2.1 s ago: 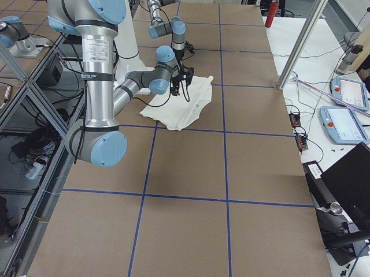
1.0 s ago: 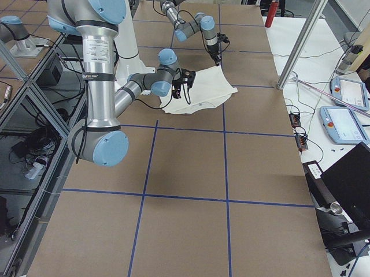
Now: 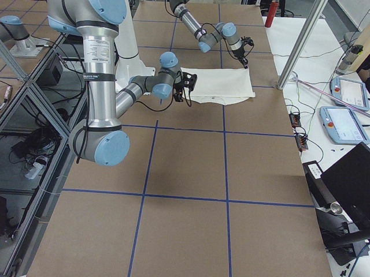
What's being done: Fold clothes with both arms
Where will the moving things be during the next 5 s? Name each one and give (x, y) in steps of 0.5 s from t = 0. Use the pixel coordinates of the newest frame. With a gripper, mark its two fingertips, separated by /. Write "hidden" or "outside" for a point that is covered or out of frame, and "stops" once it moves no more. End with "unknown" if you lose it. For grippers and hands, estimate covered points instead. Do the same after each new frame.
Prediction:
robot's left gripper: (246, 68)/(246, 68) (248, 64)/(250, 67) (244, 56)/(248, 62) (230, 45)/(233, 51) (217, 37)/(219, 41) (213, 37)/(214, 41) (212, 37)/(213, 41) (210, 39)/(211, 43) (207, 42)/(208, 46) (206, 43)/(208, 47) (204, 44)/(206, 48)
robot's right gripper: (186, 88)/(182, 101) (188, 86)/(183, 99) (190, 89)/(186, 102) (191, 88)/(189, 99) (189, 86)/(187, 95) (185, 90)/(184, 99) (184, 93)/(184, 101) (185, 95)/(185, 103) (188, 100)/(188, 107) (195, 96)/(196, 104) (200, 83)/(202, 93)

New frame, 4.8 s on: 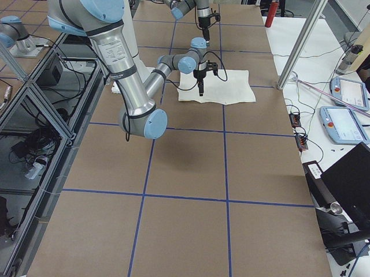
robot's left gripper: (206, 43)/(207, 47) (198, 48)/(201, 52) (183, 59)/(188, 63) (178, 63)/(183, 69) (180, 64)/(185, 69) (180, 65)/(185, 70) (180, 66)/(185, 71) (179, 66)/(184, 71) (178, 67)/(183, 72) (181, 70)/(181, 70) (181, 67)/(181, 68)
robot's right gripper: (199, 86)/(201, 96) (199, 77)/(201, 87) (197, 73)/(199, 84) (197, 73)/(199, 84) (197, 73)/(199, 83) (197, 72)/(199, 83) (197, 72)/(199, 83) (197, 72)/(199, 83) (197, 72)/(199, 83) (197, 72)/(199, 83) (194, 74)/(194, 85)

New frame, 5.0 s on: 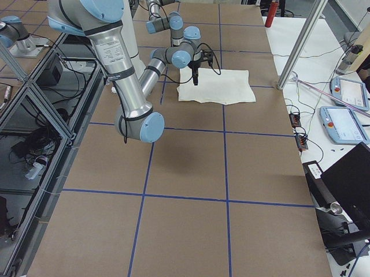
cream white shirt: (216, 87) (216, 86) (216, 86) (216, 86) (216, 86) (216, 86) (216, 86) (217, 86) (210, 85) (207, 84) (211, 84)
robot's left gripper: (181, 68)/(181, 68) (181, 67)/(182, 67) (182, 67)/(182, 67) (182, 66)/(182, 67) (182, 66)/(182, 66) (182, 66)/(182, 66) (182, 66)/(182, 67) (182, 66)/(182, 67) (179, 62)/(179, 62) (168, 59)/(168, 59) (174, 57)/(174, 57)
robot's right gripper: (195, 74)/(195, 85) (185, 77)/(179, 87) (181, 89)/(174, 97) (181, 89)/(174, 97) (183, 91)/(175, 99) (183, 92)/(176, 99) (182, 94)/(179, 97) (183, 92)/(182, 92) (178, 88)/(178, 88) (167, 83)/(167, 83) (180, 81)/(180, 82)

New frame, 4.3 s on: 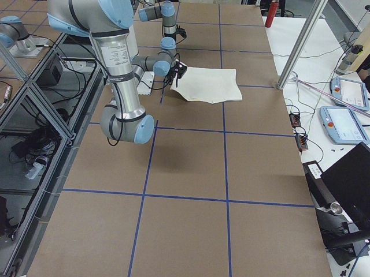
cream white shirt: (206, 84) (209, 84) (212, 84) (216, 83) stops
robot's left gripper: (172, 59)/(172, 60) (167, 59)/(168, 59) (188, 54)/(189, 55) (217, 58)/(217, 58) (228, 63)/(229, 63) (236, 59)/(238, 61) (236, 55)/(239, 58) (225, 63)/(229, 64) (216, 70)/(221, 71) (212, 72)/(215, 72) (204, 68)/(206, 68)
robot's right gripper: (171, 85)/(171, 85) (171, 83)/(170, 83) (193, 80)/(193, 80) (219, 81)/(219, 82) (228, 87)/(228, 87) (235, 87)/(231, 92) (246, 85)/(241, 96) (252, 89)/(248, 100) stops

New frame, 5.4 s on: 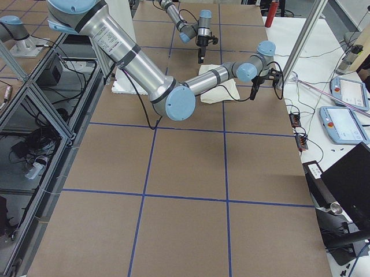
robot's left gripper: (199, 64)/(201, 64) (199, 55)/(199, 54) (219, 31)/(218, 32) (232, 4)/(230, 10) outside/(227, 0) outside outside outside outside outside outside
robot's right gripper: (255, 88)/(252, 100) (253, 91)/(250, 103) (249, 118)/(249, 131) (242, 152)/(246, 168) (227, 175)/(233, 194) (206, 165)/(209, 185) (208, 160)/(211, 180) (204, 162)/(206, 182) stops

